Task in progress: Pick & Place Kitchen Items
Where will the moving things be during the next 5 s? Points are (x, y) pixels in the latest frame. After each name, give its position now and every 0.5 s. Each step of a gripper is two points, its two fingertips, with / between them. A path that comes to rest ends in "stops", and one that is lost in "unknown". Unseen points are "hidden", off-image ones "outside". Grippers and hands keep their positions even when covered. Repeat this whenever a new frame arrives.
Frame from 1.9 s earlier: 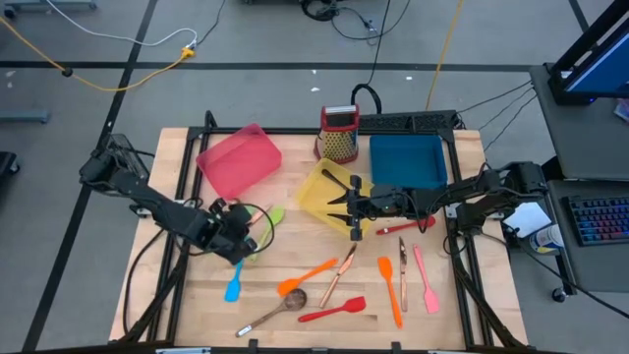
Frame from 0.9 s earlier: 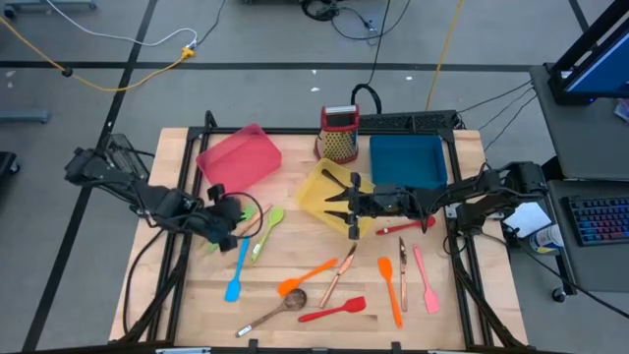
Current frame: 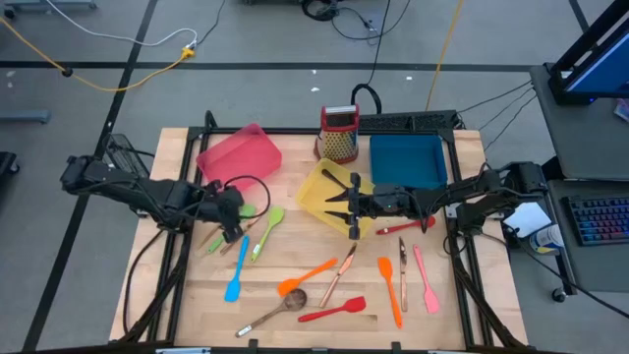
robot's left gripper: (237, 206)/(242, 217) (234, 229)/(237, 234) (235, 235)/(238, 240) (235, 235)/(239, 240) (239, 233)/(243, 238) (243, 231)/(246, 236) (241, 226)/(245, 231) (241, 226)/(245, 231) (243, 227)/(245, 228) (247, 227)/(247, 227) (249, 230)/(249, 230)
robot's right gripper: (325, 211)/(325, 202) (326, 212)/(326, 203) (325, 212)/(326, 202) (325, 212)/(326, 202) (325, 212)/(326, 202) (325, 212)/(326, 202) (325, 212)/(325, 202) (325, 212)/(325, 202) (324, 211)/(325, 201) (324, 211)/(324, 201) (296, 222)/(295, 212)

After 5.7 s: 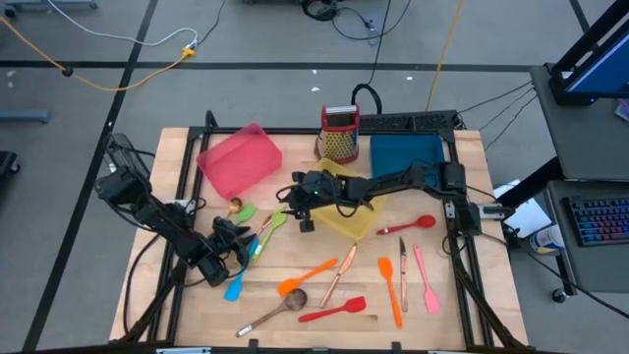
copper knife: (255, 235) (253, 237) (253, 239) (253, 238) (253, 236) (255, 235) (256, 234) (258, 234) (262, 233) (266, 232) (270, 231)
blue spatula: (241, 271) (235, 267) stops
robot's left gripper: (248, 230)/(253, 236) (250, 236)/(254, 242) (248, 239)/(252, 245) (251, 234)/(255, 241) (248, 232)/(252, 239) (247, 230)/(251, 237) (249, 233)/(251, 235) (255, 235)/(256, 237) (260, 235)/(261, 237) (266, 231)/(268, 233) (269, 232)/(270, 234)
robot's right gripper: (280, 211)/(279, 203) (280, 211)/(279, 203) (279, 211)/(277, 202) (279, 211)/(277, 202) (279, 211)/(277, 202) (278, 211)/(277, 202) (278, 210)/(276, 201) (281, 222)/(278, 213) (281, 224)/(278, 216) (286, 226)/(282, 218) (287, 223)/(282, 216)

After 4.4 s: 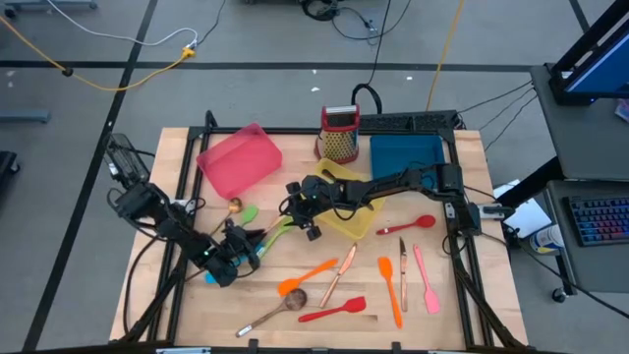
copper knife: (265, 232) (269, 231) (271, 231) (273, 231) (277, 230) (293, 218) (312, 203) (329, 191) (338, 193) (340, 200) (340, 200)
robot's left gripper: (265, 231)/(267, 234) (268, 231)/(270, 234) (270, 233)/(272, 235) (273, 233)/(274, 235) (275, 232)/(276, 235) (276, 227)/(277, 230) (275, 226)/(276, 228) (276, 222)/(277, 224) (278, 217)/(280, 220) stops
robot's right gripper: (284, 225)/(280, 217) (287, 222)/(282, 215) (287, 220)/(283, 214) (285, 217)/(284, 217) (285, 222)/(285, 222) (297, 226)/(296, 226) (321, 201)/(321, 201) (354, 190)/(354, 190) (354, 200)/(354, 200) (351, 202)/(352, 200) (344, 200)/(346, 195)

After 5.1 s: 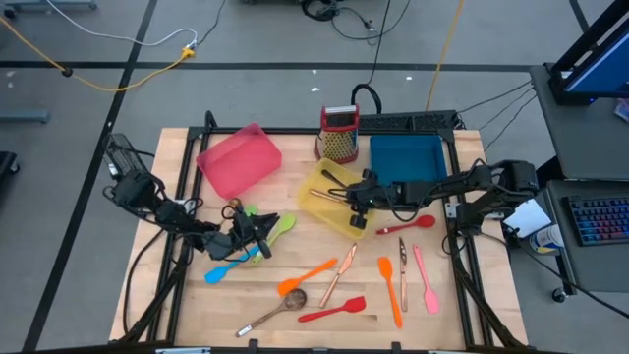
copper knife: (403, 274) (403, 274) (403, 274) (403, 274) (403, 274) (403, 274) (403, 274) (403, 274) (403, 271) (406, 257) (409, 247)
red spoon: (409, 225) (409, 225) hidden hidden (409, 225) (409, 225) (409, 225) (409, 225) (409, 225) (410, 219) (411, 210)
robot's left gripper: (278, 215)/(280, 218) (286, 219)/(287, 221) (294, 217)/(295, 220) (305, 214)/(306, 222) (317, 194)/(320, 205) (317, 183)/(320, 194) (316, 179)/(319, 189) stops
robot's right gripper: (343, 200)/(345, 195) (342, 205)/(344, 200) (342, 227)/(344, 216) (348, 237)/(350, 226) (363, 251)/(366, 241) (380, 274)/(385, 267) (399, 295)/(407, 292) (402, 295)/(409, 292) (403, 280)/(409, 278) (415, 257)/(416, 257) (412, 251)/(415, 250)

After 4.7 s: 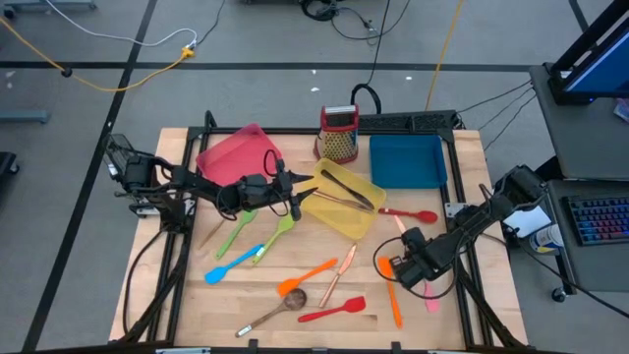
copper knife: (409, 249) (410, 246) (410, 246) (409, 247) (408, 246) (407, 246) (399, 246) (390, 248) (388, 251) stops
robot's left gripper: (314, 178)/(318, 188) (314, 178)/(318, 188) (314, 180)/(317, 190) (314, 180)/(317, 190) (314, 180)/(317, 190) (314, 180)/(317, 190) (314, 182)/(318, 191) (315, 190)/(319, 200) (316, 193)/(319, 203) (338, 220)/(336, 233) (350, 220)/(349, 233)
robot's right gripper: (415, 252)/(416, 252) (409, 250)/(414, 248) (410, 251)/(415, 249) (410, 257)/(415, 255) (411, 256)/(416, 254) (407, 258)/(412, 255) (393, 260)/(399, 256) (388, 259)/(394, 255) (393, 253)/(395, 252) (392, 261)/(395, 260) (396, 269)/(398, 268)

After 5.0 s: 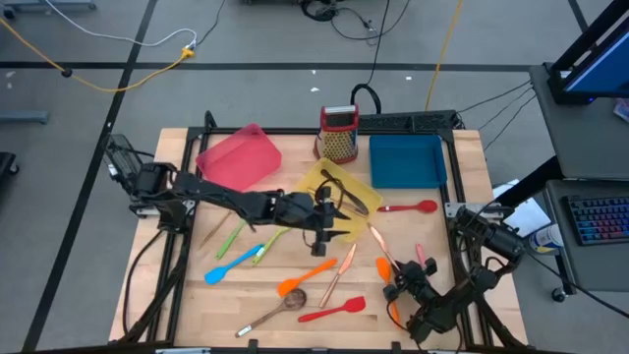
copper knife: (388, 255) (390, 261) (390, 266) (388, 268) (388, 267) (389, 263) (377, 253) (352, 229) (328, 202) (323, 197) (323, 197)
robot's left gripper: (350, 220)/(349, 233) (352, 220)/(351, 232) (357, 236)/(354, 248) (374, 246)/(370, 256) (374, 246)/(369, 257) (375, 244)/(370, 255) (349, 223)/(347, 235) (316, 194)/(318, 207) (301, 187)/(303, 201) stops
robot's right gripper: (396, 269)/(398, 268) (402, 277)/(404, 275) (395, 274)/(395, 273) (394, 274)/(394, 274) (391, 274)/(392, 273) (395, 268)/(396, 267) (387, 257)/(387, 257) (360, 227)/(361, 226) (339, 201)/(339, 200) (342, 192)/(342, 192) (347, 193)/(348, 192)

